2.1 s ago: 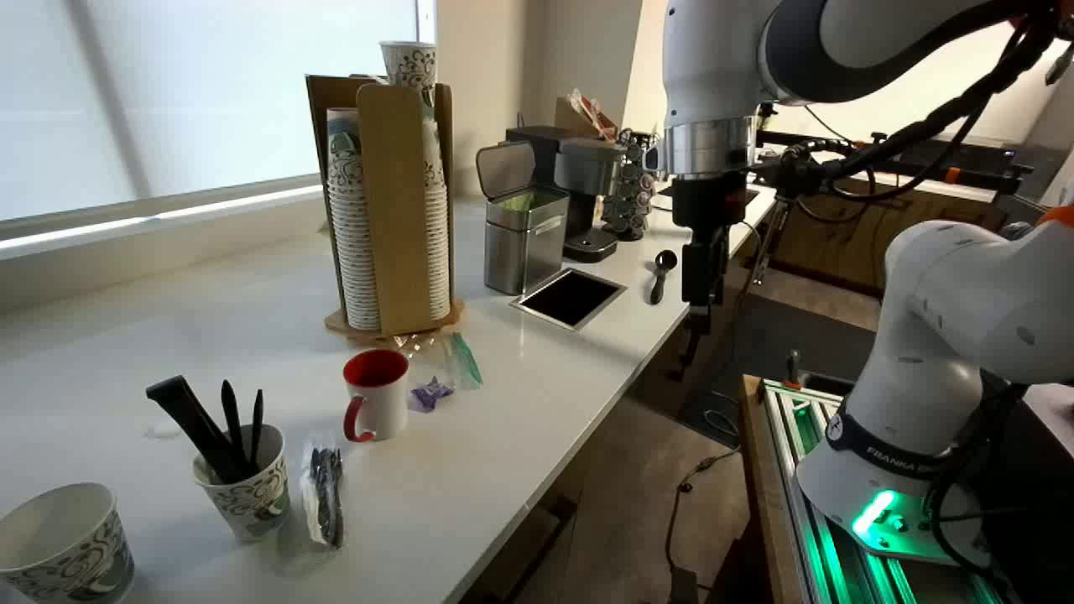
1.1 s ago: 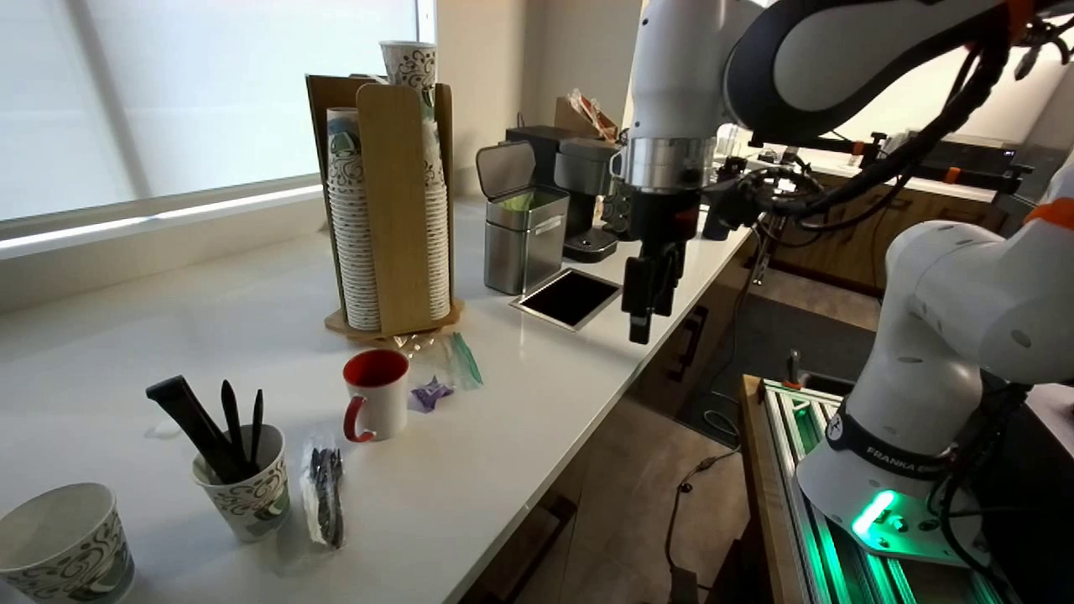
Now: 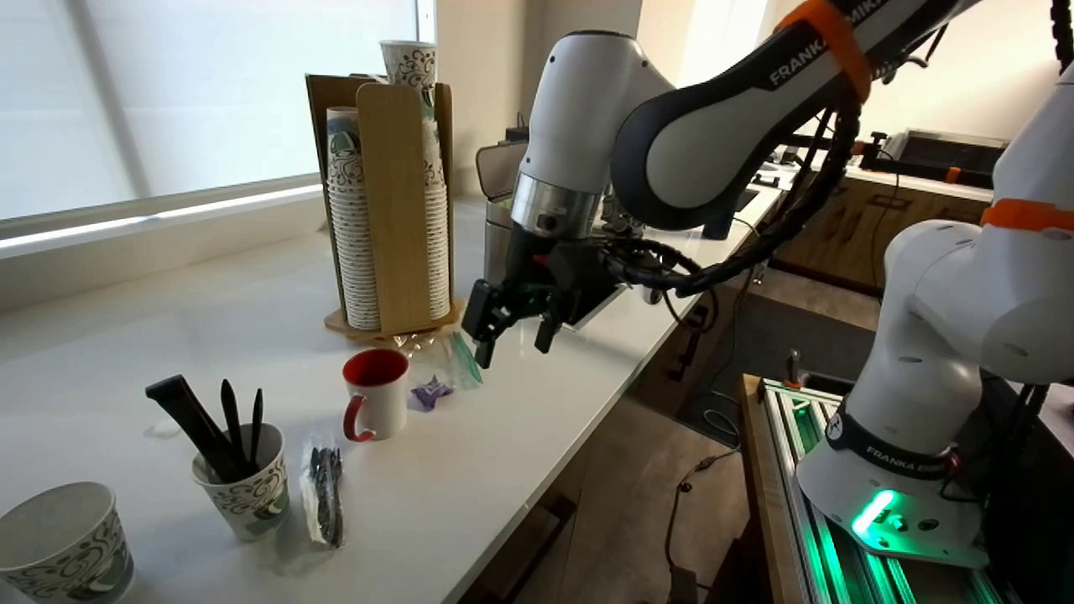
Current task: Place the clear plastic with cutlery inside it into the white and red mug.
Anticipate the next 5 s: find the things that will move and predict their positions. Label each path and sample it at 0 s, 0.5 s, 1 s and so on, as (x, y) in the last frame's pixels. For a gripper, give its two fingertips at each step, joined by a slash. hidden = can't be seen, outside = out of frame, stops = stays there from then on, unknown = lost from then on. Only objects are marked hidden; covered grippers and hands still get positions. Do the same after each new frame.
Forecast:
clear plastic cutlery packet: (324, 493) (324, 493) (324, 493) (324, 493) (324, 493) hidden hidden hidden (289, 466) (273, 402) (240, 351)
empty patterned paper cup: (65, 547) (65, 547) (65, 547) (65, 547) (65, 547) (65, 547) (55, 547) (40, 547) (25, 547) (64, 477) (139, 416)
patterned paper cup with black utensils: (245, 483) (245, 483) (245, 483) (245, 483) (245, 483) (245, 483) (224, 511) (193, 553) (161, 596) stops
gripper: (538, 350)/(485, 365) (430, 409)/(366, 419) (391, 448)/(321, 465) (394, 454)/(327, 479) (365, 497)/(295, 545) (360, 502)/(289, 555) (339, 514)/(299, 543) (311, 533)/(304, 537) (319, 494)/(312, 497) (293, 439)/(286, 440) (246, 398)/(238, 396)

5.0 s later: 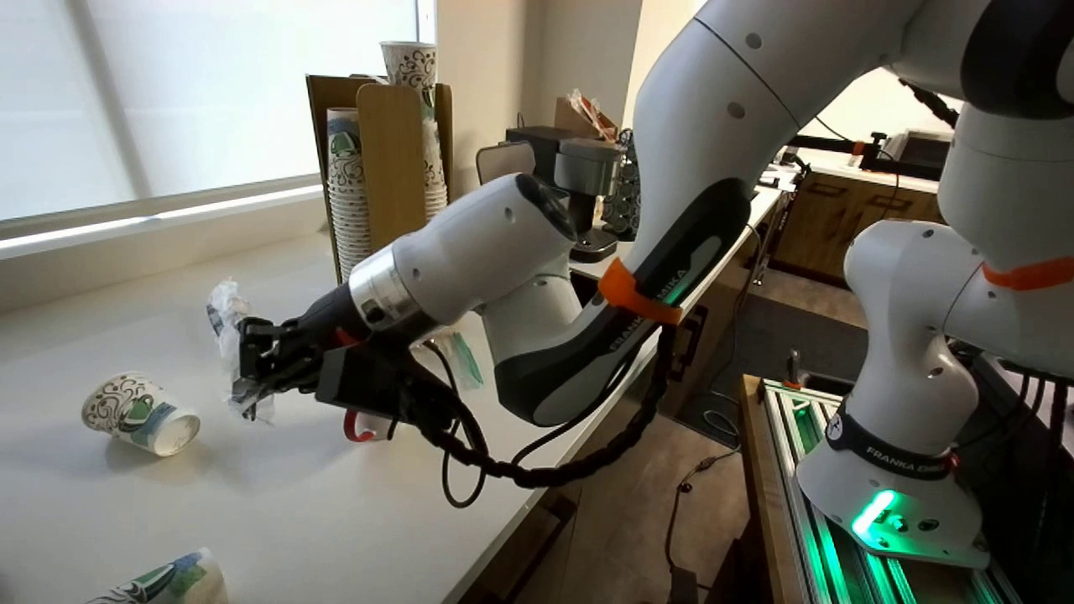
clear plastic cutlery packet: (240, 351) (313, 319) (344, 308) (353, 308) (363, 307) (364, 320) (364, 336) (362, 346) (357, 350) (362, 339) (366, 333)
gripper: (246, 398)/(238, 396) (307, 355)/(301, 353) (386, 341)/(380, 339) (419, 351)/(413, 351) (387, 347)/(381, 348) (376, 348)/(370, 350) (379, 376)/(374, 379) (391, 372)/(360, 386) (388, 374)/(364, 385) (378, 374)/(373, 376) (375, 364)/(369, 366)

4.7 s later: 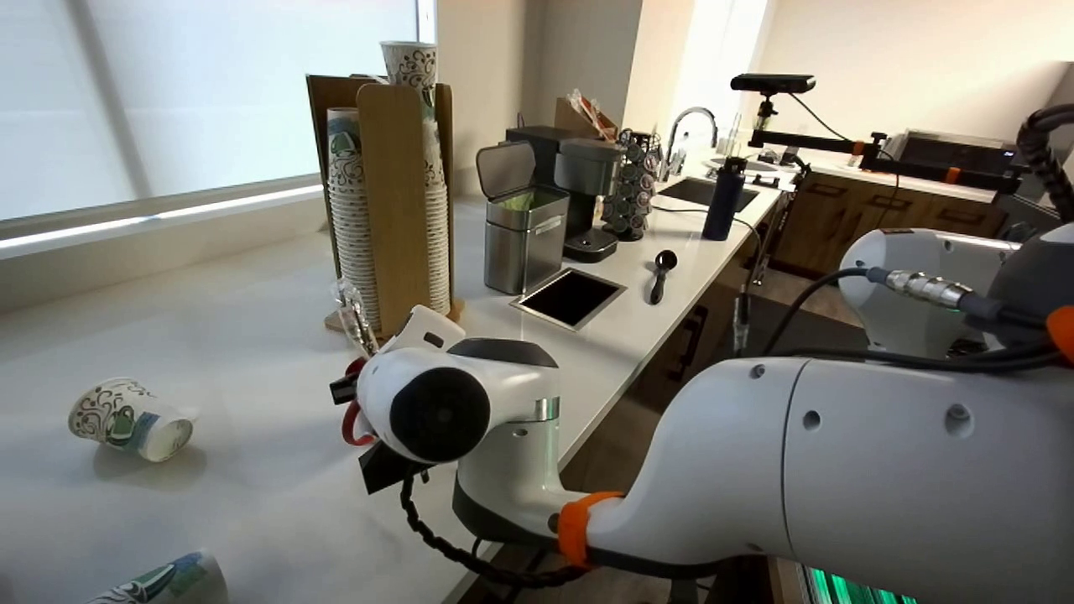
clear plastic cutlery packet: (364, 334) (367, 333) (370, 333) (377, 338) (383, 347) hidden hidden (383, 364) (379, 364) (370, 343) (377, 291)
gripper: (379, 373)/(374, 375) (373, 358)/(367, 360) (383, 349)/(377, 350) (400, 343)/(369, 351) (414, 343)/(352, 359) (411, 336)/(348, 349) (402, 319)/(341, 328) (398, 336)/(337, 346) (379, 343)/(350, 348) (364, 324)/(361, 325) (384, 262)/(380, 261)

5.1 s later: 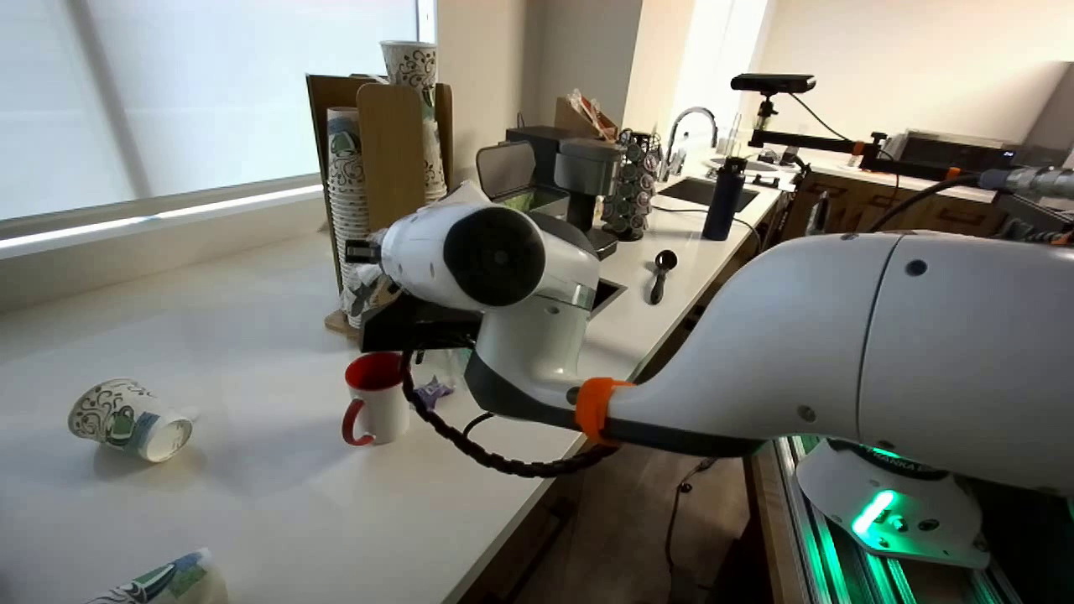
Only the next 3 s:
clear plastic cutlery packet: (378, 284) (390, 293) (402, 303) (406, 316) (399, 336) (391, 355) (389, 353)
gripper: (388, 258)/(385, 257) (404, 263)/(401, 263) (428, 277)/(425, 277) (432, 283)/(429, 282) (418, 298)/(414, 298) (417, 317)/(388, 315) (409, 272)/(341, 254)

